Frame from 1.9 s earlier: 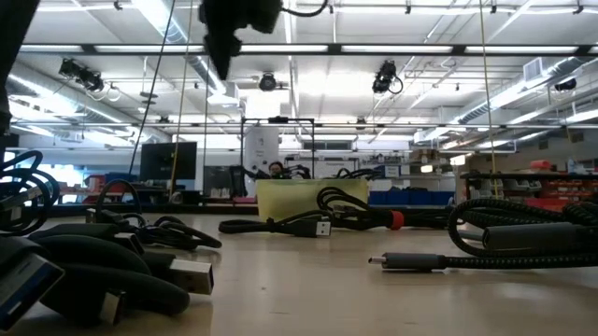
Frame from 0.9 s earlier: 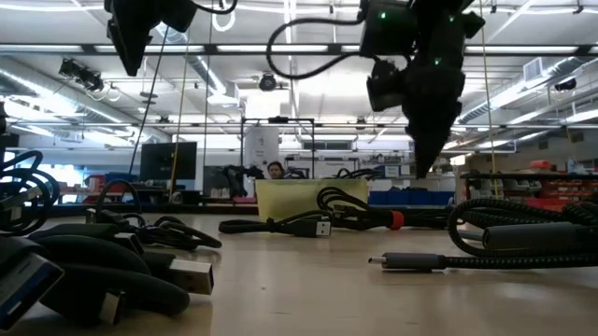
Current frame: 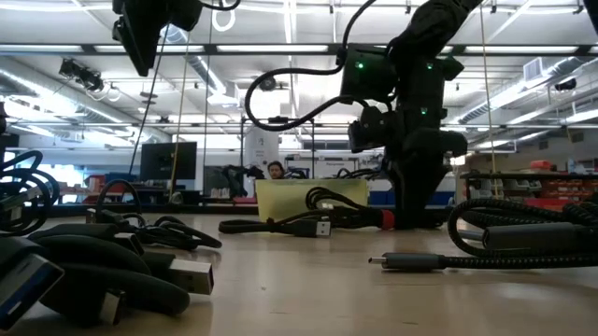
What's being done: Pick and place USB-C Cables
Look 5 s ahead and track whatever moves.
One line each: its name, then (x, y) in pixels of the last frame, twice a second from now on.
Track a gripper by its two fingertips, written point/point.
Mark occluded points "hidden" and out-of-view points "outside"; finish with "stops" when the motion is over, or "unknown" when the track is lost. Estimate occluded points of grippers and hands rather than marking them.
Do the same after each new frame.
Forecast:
black cable bundle with red strap: (377, 214) (376, 138) (323, 54) (320, 136) (317, 165) (320, 177) stops
robot's left gripper: (145, 77)/(150, 69) (147, 77)/(152, 69) (153, 77)/(159, 68) (154, 77)/(160, 68) (161, 76)/(167, 67) (161, 76)/(167, 67) (161, 76)/(167, 67) (197, 69)/(199, 59) (246, 96)/(239, 88) (264, 167)/(248, 164) (279, 212)/(268, 215)
robot's right gripper: (413, 227)/(408, 226) (388, 133)/(387, 135) (334, 64)/(334, 66) (336, 145)/(336, 146) (332, 173)/(332, 173) (338, 184)/(338, 185) (337, 158)/(337, 162) (337, 71)/(337, 77) outside/(367, 2) outside outside

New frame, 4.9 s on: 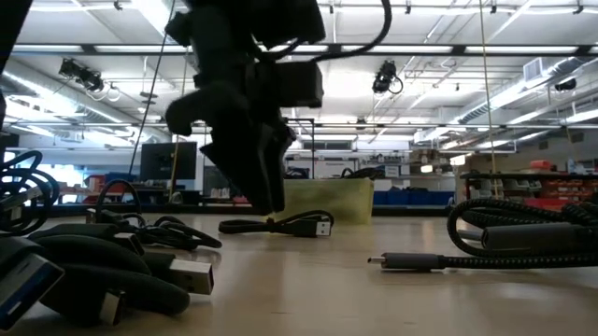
small black tied USB cable: (277, 225) (277, 225) (282, 200) (290, 135) (297, 133) (302, 152) (306, 158) (310, 165) (312, 175) (314, 180) (314, 180)
robot's left gripper: (280, 209)/(268, 212) (272, 220)/(258, 221) (269, 234)/(263, 235) (283, 128)/(283, 128) (306, 129)/(306, 129) (304, 161)/(304, 161) (307, 164)/(307, 164) (307, 174)/(307, 174) (310, 188)/(310, 188) (312, 145)/(311, 147) (196, 116)/(208, 112)

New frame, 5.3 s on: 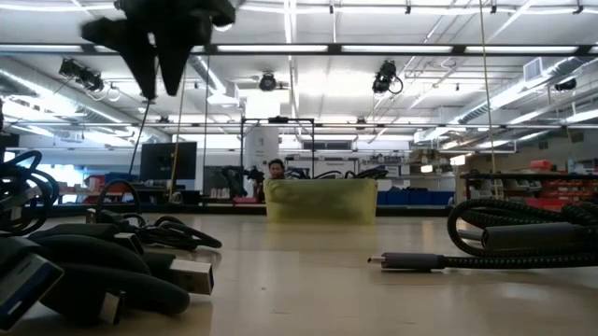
thin black looped cable: (154, 228) (154, 228) (154, 228) (154, 228) (154, 228) (226, 225) (258, 205) (301, 97) (313, 135) (325, 174) (320, 176)
robot's left gripper: (149, 98)/(169, 94) outside/(32, 75) (147, 106)/(147, 96) (128, 157)/(98, 146) (138, 214)/(100, 211) (200, 230)/(179, 231) (235, 201)/(233, 201) (287, 100)/(286, 100) (306, 155)/(306, 155) (314, 181)/(314, 181) (308, 183)/(307, 183)

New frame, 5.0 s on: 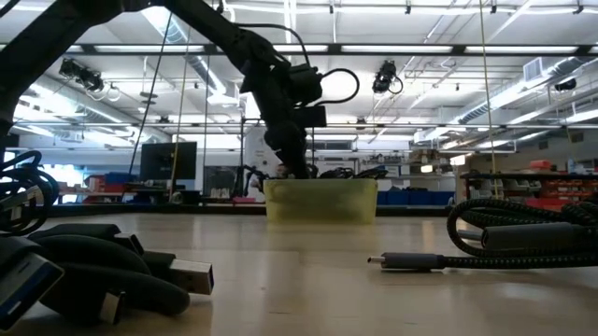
thick black USB cable bundle: (95, 273) (95, 273) (95, 273) (95, 273) (95, 273) (95, 273) (95, 273) (95, 273) (98, 272) (102, 271) (120, 258)
robot's left gripper: (309, 183)/(309, 183) (304, 186)/(304, 186) (307, 187)/(306, 186) (288, 125)/(293, 119) (212, 80)/(209, 64) (180, 82)/(162, 45) (53, 135)/outside outside (130, 225)/(33, 219) (57, 244)/outside (98, 274)/(53, 277)

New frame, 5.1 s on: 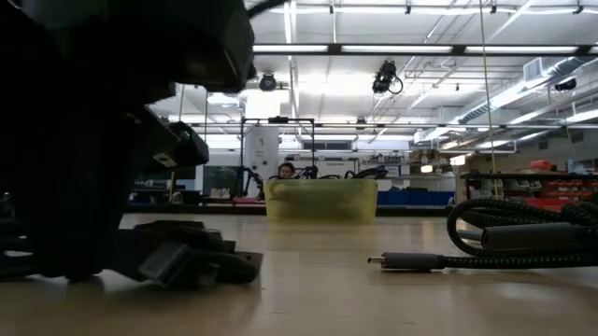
thick black USB cable bundle: (126, 254) (261, 168) (298, 101) (303, 134) (318, 164) (317, 174) stops
robot's left gripper: (103, 271)/(95, 271) (264, 171)/(264, 170) (295, 101)/(295, 101) (300, 145)/(300, 145) (313, 179)/(312, 179) (319, 173)/(317, 173) (304, 116)/(303, 112) (256, 122)/(255, 116) (259, 123)/(258, 116) (262, 123)/(261, 116) (264, 123)/(265, 117)
robot's right gripper: outside outside outside outside outside outside outside (465, 18)/(469, 32) (565, 80)/(580, 89) outside outside

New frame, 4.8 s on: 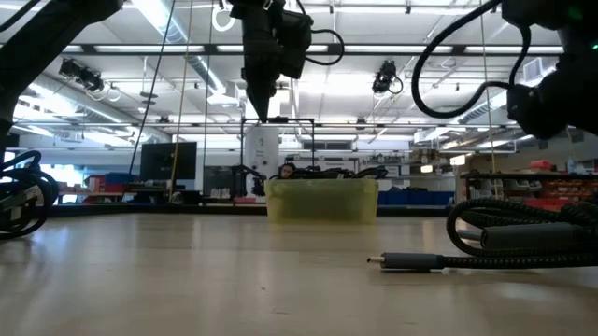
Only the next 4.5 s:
black cable bundle with red strap: (322, 182) (322, 182) (322, 182) (322, 182) (322, 182) (329, 183) (340, 184) (346, 184) (351, 184) (351, 184)
thin black looped cable: (316, 178) (316, 178) (316, 178) (316, 178) (316, 178) (322, 179) (334, 180) (339, 181) (345, 182) (345, 182)
thick black USB cable bundle: (317, 174) (317, 174) (317, 174) (317, 174) (317, 174) (323, 174) (334, 176) (338, 177) (343, 178) (343, 178)
black coiled cable with protruding plugs: hidden hidden hidden hidden (363, 118) (338, 146) (351, 164) (354, 169) stops
yellow translucent plastic bin: (321, 202) (321, 202) (321, 202) (321, 202) (321, 202) (328, 201) (340, 201) (345, 201) (350, 202) (350, 202)
robot's left gripper: (265, 123)/(265, 117) (265, 123)/(266, 117) (260, 123)/(261, 116) (253, 122)/(254, 115) stops
robot's right gripper: outside outside outside (476, 129)/(477, 130) (387, 133)/(388, 134) (343, 165)/(344, 166) (374, 179)/(374, 179) (374, 174)/(375, 174) (368, 161)/(370, 162) (360, 146)/(363, 147)

